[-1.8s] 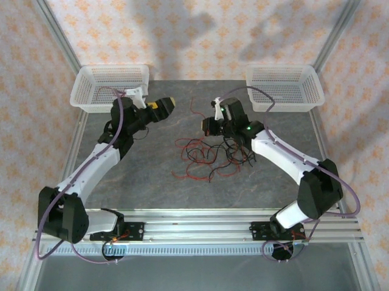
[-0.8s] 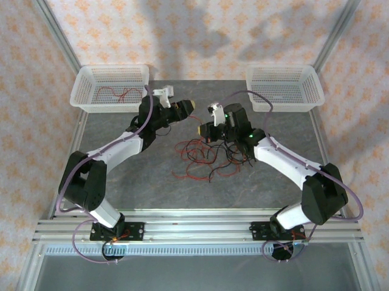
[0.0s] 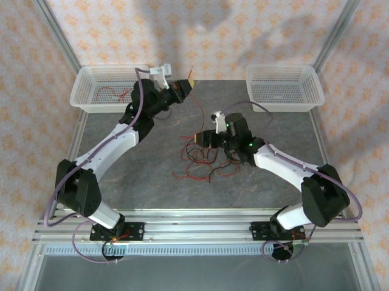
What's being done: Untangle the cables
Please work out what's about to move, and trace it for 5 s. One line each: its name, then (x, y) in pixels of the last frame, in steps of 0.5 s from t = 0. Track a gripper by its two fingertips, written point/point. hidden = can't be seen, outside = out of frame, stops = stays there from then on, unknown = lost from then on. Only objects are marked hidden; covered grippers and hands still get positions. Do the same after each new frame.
red cable: (197, 112) (182, 80) (145, 60) (137, 59) (129, 58) (124, 57) (124, 56) (127, 76) (128, 86) (128, 89) (128, 90)
robot's left gripper: (192, 81)/(192, 81) (171, 32)/(171, 32) (117, 13)/(117, 13) (95, 0)/(95, 0) (101, 16)/(101, 16) outside outside (105, 43)/(105, 43) (109, 67)/(109, 67) (111, 89)/(118, 85) (103, 78)/(121, 67)
robot's right gripper: (196, 136)/(204, 135) (198, 144)/(210, 142) (201, 148)/(213, 146) (200, 149)/(212, 149) (198, 152)/(210, 152) (195, 150)/(208, 150) (193, 148)/(205, 148) (189, 148)/(202, 148) (194, 154)/(207, 155) (201, 148)/(216, 149) (209, 146)/(225, 148)

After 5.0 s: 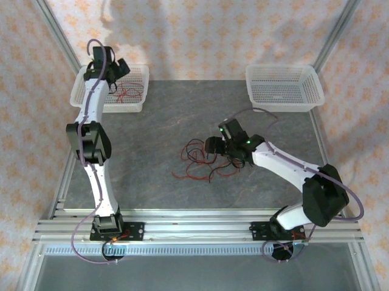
black cable: (211, 149) (211, 149) (211, 149) (211, 149) (211, 148) (210, 145) (210, 138) (213, 126) (215, 120) (220, 102) (233, 77)
red cable: (199, 151) (199, 151) (199, 151) (199, 151) (199, 151) (199, 150) (199, 149) (204, 144) (209, 140) (217, 132) (221, 120)
black cable: (214, 152) (214, 152) (214, 152) (214, 152) (213, 152) (212, 150) (210, 147) (210, 144) stops
robot's left gripper: (103, 78)/(121, 68) (106, 74)/(123, 62) (114, 82)/(127, 69) (109, 98)/(123, 85) (111, 103)/(124, 90) (114, 103)/(127, 90) (140, 112)/(155, 103) (182, 122)/(199, 126) (192, 123)/(211, 133) (199, 128)/(213, 135) (197, 139)/(199, 140)
robot's right gripper: (209, 146)/(225, 148) (230, 140)/(246, 143) (233, 146)/(244, 147) (219, 143)/(230, 148) (218, 141)/(226, 147) (220, 142)/(220, 142) (218, 119)/(218, 119) (219, 98)/(219, 98) (219, 91)/(219, 91) (221, 76)/(221, 76) (239, 43)/(239, 43)

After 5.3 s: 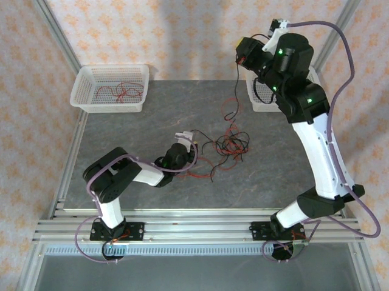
black cable: (238, 76) (227, 94) (229, 95) (228, 97) (227, 98) (226, 100) (225, 100) (226, 99) (234, 98) (255, 93) (276, 83)
red cable: (229, 123) (219, 126) (220, 130) (219, 132) (218, 132) (217, 133) (215, 134) (211, 134) (202, 136) (190, 140) (188, 142)
robot's left gripper: (195, 142)/(195, 142) (193, 132)/(206, 137) (193, 121)/(204, 126) (200, 138)/(212, 146) (201, 122)/(210, 128) (204, 123)/(211, 129) (199, 121)/(207, 126) (204, 120)/(204, 120) (183, 118)/(183, 118) (173, 130)/(173, 130) (173, 126)/(173, 126)
robot's right gripper: (240, 42)/(240, 42) (228, 67)/(228, 67) (230, 67)/(230, 67) (230, 70)/(230, 70) (226, 77)/(226, 77) (224, 77)/(224, 77) (224, 77)/(224, 77) (224, 77)/(224, 77) (244, 73)/(244, 73) (276, 53)/(276, 53) (288, 41)/(288, 41)

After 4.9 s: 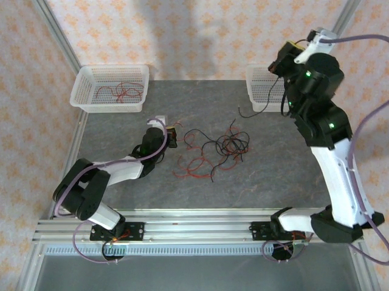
black cable: (274, 85) (287, 76) (288, 80) (279, 91) (286, 92) (292, 90) stops
red cable: (187, 142) (190, 138) (190, 131) (190, 121) (190, 110) (189, 101) (188, 97) (186, 95) (180, 91) (167, 81) (149, 65)
robot's left gripper: (173, 128)/(173, 128) (174, 119)/(174, 119) (180, 114)/(180, 114) (180, 102)/(180, 102) (179, 87)/(179, 87) (177, 76)/(177, 76) (175, 71)/(175, 71) (173, 71)/(173, 71) (154, 45)/(154, 45) (149, 36)/(149, 36) (136, 16)/(136, 16)
robot's right gripper: (289, 43)/(289, 43) (302, 35)/(302, 35) (293, 53)/(293, 53) (277, 76)/(284, 82) (275, 70)/(287, 79) (234, 94)/(247, 96) (195, 136)/(207, 133) (199, 128)/(201, 128) (206, 138)/(206, 138) (202, 132)/(215, 133) (200, 134)/(214, 134)

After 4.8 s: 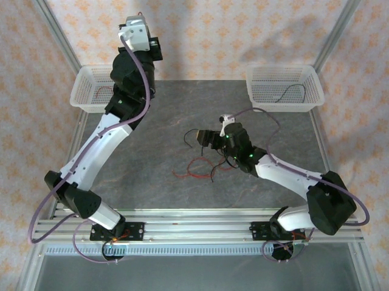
red cable: (146, 65) (154, 64) (145, 71) (135, 78) (126, 85) (122, 92) (120, 92) stops
robot's left gripper: (138, 24)/(138, 24) (127, 4)/(127, 4) outside (103, 26)/(103, 26) (109, 64)/(109, 64) (115, 70)/(117, 70) (111, 78)/(129, 73) (99, 57)/(120, 49) (109, 76)/(130, 67) (121, 97)/(139, 89) (123, 99)/(141, 91)
robot's right gripper: (200, 132)/(215, 133) (202, 142)/(216, 142) (211, 145)/(224, 146) (208, 151)/(221, 154) (208, 148)/(222, 151) (212, 149)/(227, 152) (215, 151)/(230, 154) (217, 148)/(230, 150) (204, 139)/(215, 137) (207, 140)/(216, 134) (211, 139)/(217, 134)

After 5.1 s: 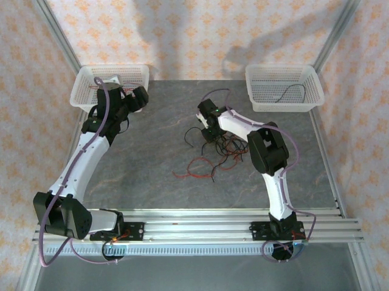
black cable: (210, 138) (208, 139) (208, 139) (208, 139) (210, 126) (214, 103) (218, 80) (219, 70) (221, 59) (254, 44) (273, 41)
red and black cable tangle: (221, 154) (221, 154) (221, 154) (221, 154) (220, 151) (219, 146) (218, 141) (212, 143) (205, 145) stops
robot's left gripper: (123, 100)/(141, 91) (125, 98)/(144, 90) (126, 98)/(145, 91) (128, 99)/(146, 92) (132, 100)/(150, 93) (152, 110)/(170, 107) (181, 118)/(199, 122) (205, 121)/(223, 129) (203, 110)/(223, 116) (189, 121)/(209, 127) (180, 123)/(201, 128)
robot's right gripper: (210, 139)/(217, 134) (207, 139)/(214, 135) (206, 140)/(212, 135) (207, 139)/(207, 139) (208, 130)/(208, 130) (213, 91)/(213, 91) (220, 67)/(220, 67) (227, 49)/(227, 49) (226, 49)/(226, 49) (259, 34)/(259, 34) (282, 34)/(282, 34)

